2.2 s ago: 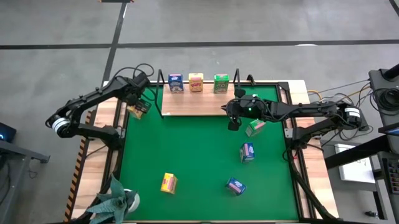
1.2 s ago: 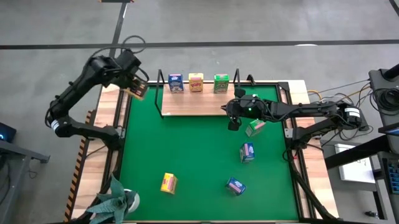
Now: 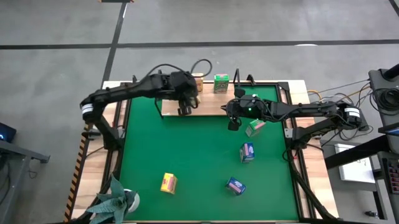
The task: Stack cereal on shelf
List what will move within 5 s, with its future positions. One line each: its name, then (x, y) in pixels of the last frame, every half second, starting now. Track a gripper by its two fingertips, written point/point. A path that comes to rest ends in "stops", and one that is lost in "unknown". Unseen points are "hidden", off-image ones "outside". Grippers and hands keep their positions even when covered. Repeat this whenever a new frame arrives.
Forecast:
robot's left gripper: (189, 91)/(191, 98) (193, 86)/(193, 93) (196, 88)/(196, 95) (196, 88)/(196, 95) (196, 85)/(196, 93) (194, 84)/(194, 93) (192, 93)/(192, 98) (189, 96)/(190, 98) (190, 95)/(191, 97) (191, 96)/(192, 98) (193, 98)/(193, 100)
robot's right gripper: (221, 107)/(221, 107) (221, 107)/(221, 107) (221, 107)/(221, 107) (221, 107)/(221, 107) (221, 108)/(221, 108) (221, 108)/(221, 108) (221, 108)/(221, 108) (220, 106)/(220, 106) (216, 93)/(216, 93) (207, 86)/(207, 86) (208, 86)/(208, 86)

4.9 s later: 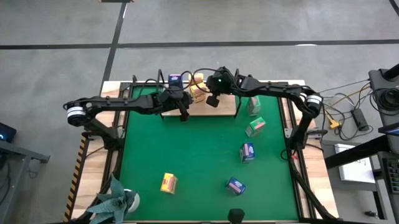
robot's right gripper: (208, 86)/(208, 86) (206, 90)/(206, 90) (205, 91)/(205, 91) (205, 89)/(205, 89) (209, 92)/(209, 92) (203, 99)/(203, 99) (203, 96)/(203, 96) stops

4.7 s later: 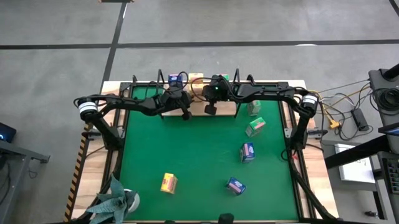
robot's left gripper: (194, 98)/(194, 99) (192, 96)/(192, 97) (192, 96)/(192, 97) (192, 97)/(192, 98) (193, 107)/(194, 108) (188, 116)/(189, 118) (188, 116)/(188, 118) (185, 111)/(185, 113) stops
robot's right gripper: (203, 94)/(203, 94) (203, 93)/(203, 93) (203, 92)/(203, 92) (204, 95)/(204, 95) (209, 110)/(209, 110) (242, 111)/(243, 110) (252, 98)/(260, 94) (251, 101)/(260, 96) (250, 103)/(258, 99) (250, 102)/(257, 98) (251, 101)/(260, 95)

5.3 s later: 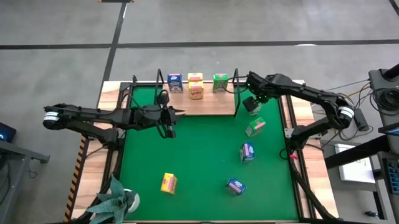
green cereal box: (253, 106) (253, 106) (254, 106) (255, 106) (257, 93) (251, 72) (237, 77) (227, 86) (219, 93) stops
robot's right gripper: (253, 103)/(261, 97) (253, 106)/(260, 102) (252, 103)/(258, 100) (254, 104)/(258, 101) (257, 91)/(262, 88) (255, 71)/(260, 69) (231, 86)/(233, 82) (221, 98)/(221, 94) (221, 97)/(221, 92) (218, 96)/(219, 88) (217, 92)/(218, 86)

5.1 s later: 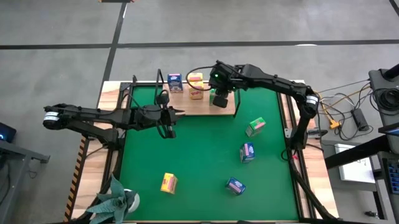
robot's right gripper: (217, 91)/(218, 88) (216, 92)/(216, 92) (219, 91)/(219, 91) (219, 90)/(219, 90) (219, 98)/(219, 97) (223, 95)/(223, 94) (217, 98)/(217, 98) (216, 94)/(216, 94) (218, 96)/(218, 96) (220, 94)/(220, 93) (222, 95)/(222, 95)

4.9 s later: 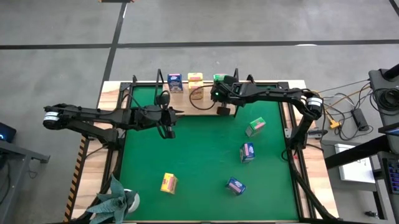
robot's left gripper: (184, 112)/(184, 114) (184, 112)/(184, 114) (184, 112)/(184, 114) (184, 112)/(184, 114) (184, 112)/(184, 114) (183, 113)/(184, 114) (183, 120)/(183, 122) (179, 145)/(180, 146) (171, 169)/(174, 171) (160, 171)/(171, 177) (162, 175)/(173, 181)
robot's right gripper: (221, 94)/(221, 94) (221, 94)/(221, 94) (220, 93)/(220, 93) (221, 94)/(221, 94) (217, 99)/(217, 99) (217, 108)/(217, 108) (222, 115)/(222, 115) (215, 115)/(215, 115) stops

